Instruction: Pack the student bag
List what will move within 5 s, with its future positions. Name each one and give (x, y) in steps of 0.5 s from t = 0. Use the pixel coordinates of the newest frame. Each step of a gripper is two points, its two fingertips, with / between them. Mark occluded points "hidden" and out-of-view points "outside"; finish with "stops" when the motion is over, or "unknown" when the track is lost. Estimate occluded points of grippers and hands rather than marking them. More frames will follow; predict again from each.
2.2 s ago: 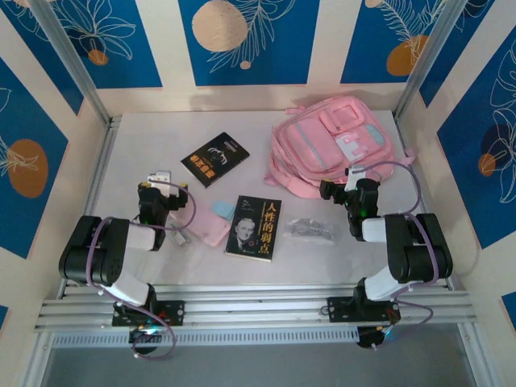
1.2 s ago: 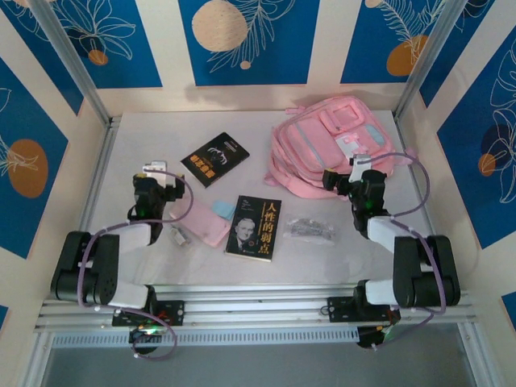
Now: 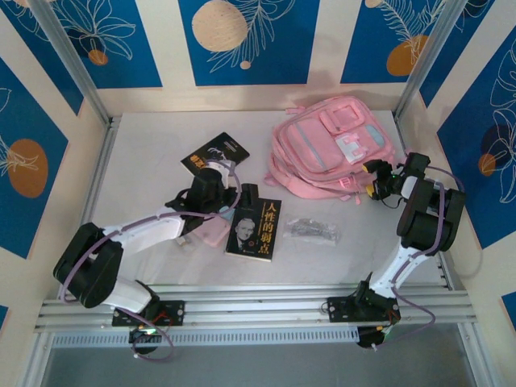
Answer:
pink backpack: (331, 147) (331, 147) (325, 144) (307, 141) (295, 143) (296, 145) (301, 146) (308, 147) (316, 155) (327, 167) (330, 164)
robot's left gripper: (232, 186)/(256, 188) (237, 184)/(261, 186) (252, 186)/(272, 190) (289, 187)/(305, 193) (300, 185)/(312, 192) (306, 180)/(308, 181) (298, 187)/(298, 187) (267, 176)/(267, 176) (290, 175)/(290, 175) (296, 171)/(296, 171) (288, 179)/(288, 179)
robot's right gripper: (363, 168)/(366, 186) (364, 177)/(370, 195) (355, 178)/(355, 179) (327, 165)/(327, 166) (316, 170)/(316, 171) (318, 171)/(318, 172) (325, 176)/(326, 177) (338, 168)/(339, 169) (332, 157)/(344, 180) (317, 184)/(327, 210) (339, 193)/(350, 218)

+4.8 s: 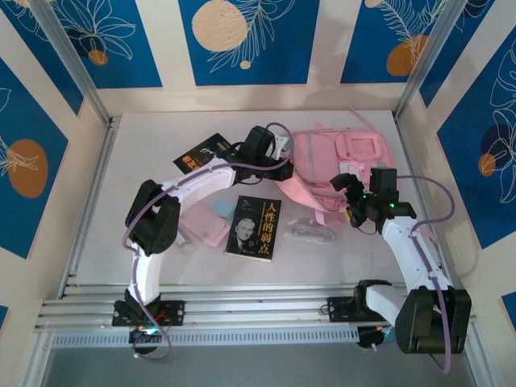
pink backpack: (337, 168) (320, 158) (315, 151) (314, 149) (311, 148) (317, 149) (322, 150) (324, 148) (327, 146) stops
robot's left gripper: (294, 172)/(294, 172) (283, 191)/(284, 191) (305, 183)/(305, 183) (314, 179)/(314, 179) (312, 189)/(312, 189) (278, 176)/(278, 176) (270, 176)/(270, 176) (296, 189)/(296, 190) (270, 175)/(279, 180) (281, 171)/(289, 177) (271, 164)/(286, 172)
robot's right gripper: (333, 185)/(345, 210) (339, 170)/(352, 193) (338, 155)/(354, 176) (325, 182)/(335, 207) (317, 179)/(319, 191) (328, 182)/(328, 183) (343, 177)/(344, 178) (355, 172)/(356, 173) (351, 170)/(352, 171) stops

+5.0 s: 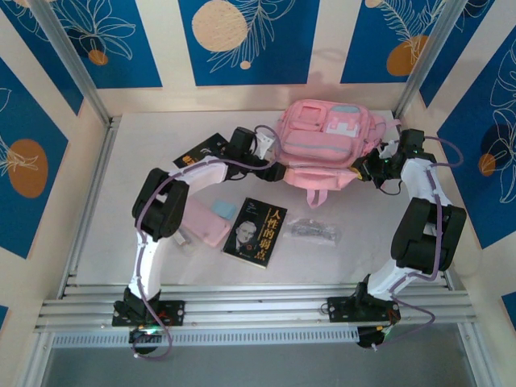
pink backpack: (328, 145) (329, 145) (330, 148) (331, 151) (332, 154) (327, 158) (313, 156) (309, 156) (304, 156) (299, 158) (298, 158)
robot's left gripper: (271, 164)/(286, 172) (284, 167)/(291, 170) (291, 179)/(291, 179) (293, 181)/(293, 181) (301, 186)/(301, 186) (304, 196)/(304, 196) (279, 189)/(279, 189) (251, 163)/(251, 163) (232, 156)/(249, 158) (218, 187)/(237, 186) (231, 212)/(245, 213)
robot's right gripper: (350, 168)/(350, 169) (350, 168)/(351, 169) (350, 168)/(350, 169) (344, 167)/(355, 191) (319, 194)/(327, 220) (325, 185)/(328, 207) (326, 190)/(327, 193) (323, 189)/(325, 192) (320, 192)/(322, 195) (307, 199)/(321, 213) (283, 232)/(294, 239)

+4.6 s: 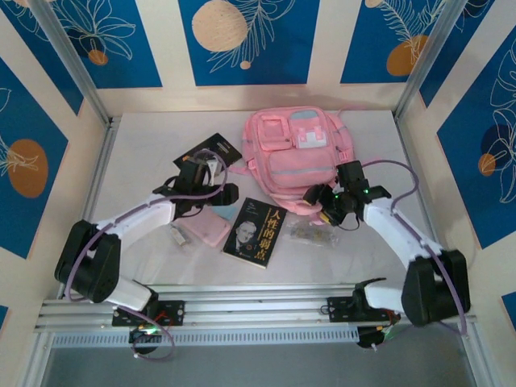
black book with portrait: (255, 232) (255, 232) (254, 232) (252, 230) (253, 227) (264, 218) (269, 220) (270, 218) (260, 200) (240, 156) (236, 154)
robot's left gripper: (218, 193)/(237, 193) (233, 215)/(245, 216) (232, 229)/(243, 230) (233, 228)/(244, 229) (226, 221)/(246, 223) (234, 213)/(253, 208) (246, 222)/(263, 215) (255, 218)/(259, 216) (241, 196)/(242, 196) (226, 159)/(227, 158) (225, 162)/(225, 161)
robot's right gripper: (306, 201)/(320, 214) (279, 234)/(290, 240) (268, 236)/(274, 240) (265, 232)/(267, 233) (265, 224)/(266, 224) (280, 213)/(281, 214) (285, 215)/(285, 216) (289, 217)/(289, 217) (279, 201)/(296, 217) (248, 188)/(262, 207) (229, 175)/(235, 194)

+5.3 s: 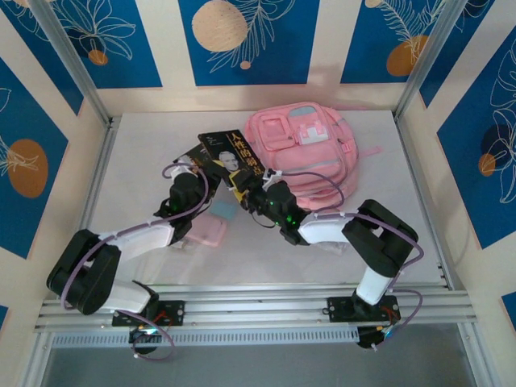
black book with portrait: (232, 159) (244, 154) (309, 155) (375, 156) (370, 161) (386, 159) (386, 163) (352, 162) (314, 156) (302, 152) (300, 152)
robot's left gripper: (221, 165)/(221, 163) (222, 173)/(230, 157) (258, 158)/(280, 162) (286, 164)/(301, 183) (291, 169)/(303, 190) (298, 181)/(298, 181) (297, 149)/(297, 149) (303, 137)/(304, 137) (303, 139)/(304, 139) (302, 140)/(302, 140) (293, 147)/(302, 145)
robot's right gripper: (232, 175)/(235, 185) (244, 174)/(245, 176) (313, 162)/(315, 164) (365, 173)/(367, 176) (362, 179)/(363, 182) (369, 180)/(371, 183) (386, 183)/(388, 186) (341, 184)/(342, 186) (302, 160)/(303, 161) (306, 162)/(314, 173) (328, 165)/(346, 178)

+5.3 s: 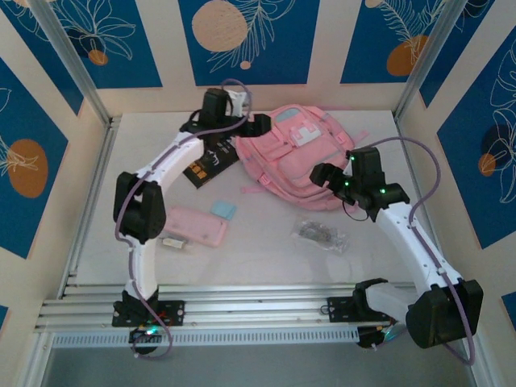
black book with orange title: (208, 160) (208, 160) (208, 163) (214, 177) (228, 191) (234, 195) (234, 195) (231, 195) (227, 196) stops
light blue sticky note pad: (223, 210) (223, 210) (223, 210) (231, 217) (240, 231) (243, 234) stops
robot's left gripper: (254, 125)/(272, 124) (195, 133)/(216, 128) (188, 148)/(208, 145) (191, 171)/(209, 171) (208, 199)/(227, 195) (208, 204)/(229, 201) (207, 204)/(226, 201) (208, 203)/(221, 202) (206, 201)/(216, 200) stops
robot's right gripper: (315, 175)/(336, 187) (299, 182)/(321, 191) (296, 183)/(318, 192) (280, 179)/(301, 187) (256, 192)/(277, 198) (253, 197)/(269, 200) (248, 199)/(264, 199) (239, 206)/(253, 206) (236, 205)/(247, 209) (238, 191)/(253, 193) (236, 192)/(253, 195)

